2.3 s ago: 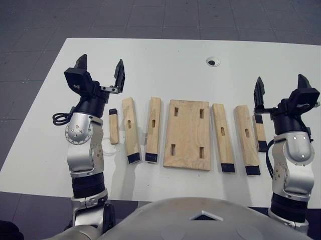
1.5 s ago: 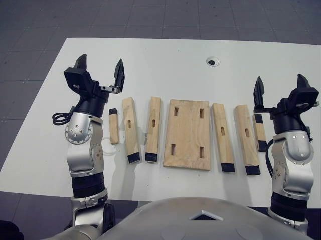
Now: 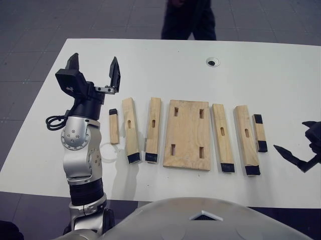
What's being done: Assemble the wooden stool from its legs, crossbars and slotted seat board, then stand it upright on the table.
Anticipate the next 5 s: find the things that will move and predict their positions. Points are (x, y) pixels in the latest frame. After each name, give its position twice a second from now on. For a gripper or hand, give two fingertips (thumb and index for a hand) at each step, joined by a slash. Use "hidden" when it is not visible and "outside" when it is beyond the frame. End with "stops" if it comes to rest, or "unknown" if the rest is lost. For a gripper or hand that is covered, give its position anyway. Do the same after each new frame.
slotted wooden leg: (247, 140) (247, 140) (246, 140) (244, 139) (242, 139) (239, 137) stops
left gripper: (77, 53)/(115, 57) (73, 47)/(114, 51) (71, 43)/(113, 47) (70, 41)/(112, 46) (68, 40)/(112, 44) (66, 39)/(111, 43) (64, 39)/(109, 42) (64, 39)/(108, 43) (90, 52)/(126, 55) (133, 68)/(157, 71) (130, 71)/(155, 73)
right gripper: (274, 145)/(302, 123) (263, 158)/(285, 135) (255, 161)/(277, 141) (251, 157)/(273, 143) (246, 154)/(269, 144) (242, 147)/(265, 139) (249, 144)/(265, 140) (254, 143)/(264, 141) (253, 125)/(259, 124) (247, 100)/(250, 99) (253, 121)/(269, 115)

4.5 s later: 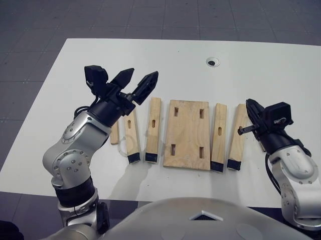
short wooden crossbar with black ends: (259, 133) (260, 133) (261, 133) (260, 133) (260, 133) (258, 133) (248, 116) (230, 94) (201, 101) (188, 104) (186, 106)
left gripper: (133, 68)/(157, 71) (130, 71)/(155, 73) (128, 68)/(155, 71) (127, 67)/(153, 71) (125, 66)/(152, 70) (124, 66)/(151, 69) (133, 71)/(159, 73) (153, 79)/(175, 82) (176, 89)/(198, 94) (176, 92)/(202, 97) (183, 96)/(200, 99)
right gripper: (247, 100)/(250, 99) (253, 121)/(269, 115) (252, 135)/(274, 127) (247, 137)/(270, 130) (245, 136)/(266, 131) (249, 135)/(263, 132) (243, 119)/(254, 116) (225, 100)/(237, 96) (197, 107)/(208, 101) (187, 116)/(197, 106) (184, 117)/(195, 108)

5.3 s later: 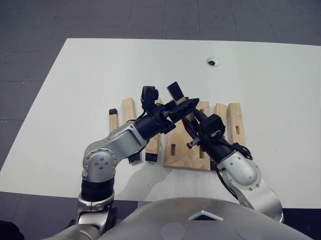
short wooden crossbar with black ends: (185, 106) (183, 106) (184, 106) (159, 89) (123, 97) (111, 106) (113, 108) (115, 105) (120, 110) (119, 110) (120, 112)
left gripper: (188, 98)/(199, 100) (185, 97)/(191, 98) (186, 97)/(193, 97) (161, 79)/(167, 80) (122, 88)/(127, 88) (108, 98)/(113, 97) (111, 101)/(116, 100) (113, 98)/(118, 97) (117, 103)/(122, 103) (116, 102)/(121, 101) (117, 105)/(122, 105)
right gripper: (182, 118)/(193, 109) (179, 115)/(189, 107) (177, 117)/(192, 108) (174, 119)/(199, 104) (244, 94)/(282, 90) (272, 84)/(314, 85) (268, 86)/(309, 86) (265, 86)/(305, 87) (263, 86)/(304, 86) (263, 85)/(304, 85) (264, 83)/(306, 83)
bystander's hand: outside outside outside outside (316, 43)/(313, 43) (314, 43)/(311, 42) (312, 44)/(308, 43) (309, 44)/(304, 44) stops

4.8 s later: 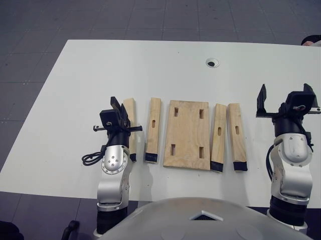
short wooden crossbar with black ends: (120, 111) (119, 114) (123, 113) (128, 109) (128, 107) (125, 108) stops
slotted wooden leg: (130, 130) (130, 130) (131, 130) (133, 126) stops
left gripper: (118, 104)/(122, 104) (117, 107)/(121, 106) (121, 106)/(125, 105) (125, 102)/(130, 101) (124, 99)/(135, 99) (116, 97)/(138, 97) (100, 76)/(122, 75) (88, 47)/(113, 44) (64, 0)/(99, 0) (93, 42)/(120, 41) (97, 63)/(127, 64)
right gripper: (264, 84)/(305, 83) (265, 83)/(306, 82) (264, 83)/(306, 82) (263, 82)/(305, 81) (261, 82)/(302, 81) (259, 83)/(300, 81) (260, 85)/(300, 84) (258, 86)/(297, 86) (256, 86)/(295, 85) (257, 86)/(296, 86) (258, 86)/(298, 87)
bystander's hand: (308, 45)/(303, 45) (308, 45)/(303, 45) (311, 46)/(306, 44) (315, 46)/(311, 44) stops

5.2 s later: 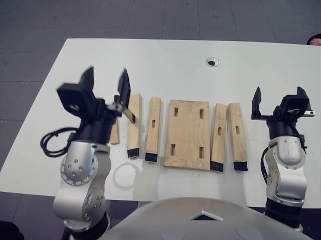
short wooden crossbar with black ends: (125, 109) (125, 109) (125, 109) (125, 107) (126, 104) (127, 50) (151, 34) (165, 52) (173, 58) (174, 62) (172, 68)
slotted wooden leg: (134, 125) (134, 125) (134, 125) (134, 124) (136, 121) (159, 67) (202, 52) (230, 62) (235, 71) (239, 71) (239, 74)
left gripper: (92, 67)/(125, 68) (104, 105)/(134, 106) (116, 143)/(143, 143) (126, 137)/(140, 136) (131, 133)/(142, 133) (143, 94)/(156, 97) (170, 88)/(183, 98) (180, 106)/(191, 121) (184, 109)/(194, 125) (187, 110)/(198, 127) (189, 112)/(198, 132)
right gripper: (259, 86)/(298, 87) (259, 86)/(299, 86) (259, 86)/(299, 86) (261, 85)/(302, 85) (266, 80)/(309, 80) (246, 78)/(276, 69) (206, 93)/(213, 67) (194, 108)/(207, 77) (187, 117)/(191, 89) (190, 106)/(192, 92) (190, 110)/(190, 97)

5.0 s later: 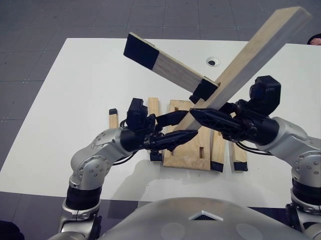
short wooden crossbar with black ends: (172, 68) (191, 71) (202, 74) (199, 83) (195, 86) (194, 90) (190, 92) (187, 94) (185, 96) (188, 98) (190, 99)
slotted wooden leg: (239, 74) (242, 74) (247, 72) (238, 78) (230, 82) (229, 88) (225, 89) (221, 90) (219, 92) (222, 93) (224, 94)
slotted wooden seat board: (188, 135) (188, 135) (188, 135) (188, 135) (187, 135) (186, 136) (184, 137) (182, 138) (181, 138) (184, 139) (186, 140)
left gripper: (189, 112)/(198, 132) (176, 98)/(182, 122) (170, 107)/(178, 126) (170, 109)/(179, 127) stops
right gripper: (190, 110)/(190, 97) (203, 102)/(206, 90) (213, 97)/(220, 85) (211, 101)/(220, 86) (206, 102)/(216, 88) (205, 106)/(217, 92) (202, 108)/(214, 94) (199, 110)/(210, 95) (197, 112)/(208, 96) (200, 113)/(211, 97) (202, 114)/(213, 98)

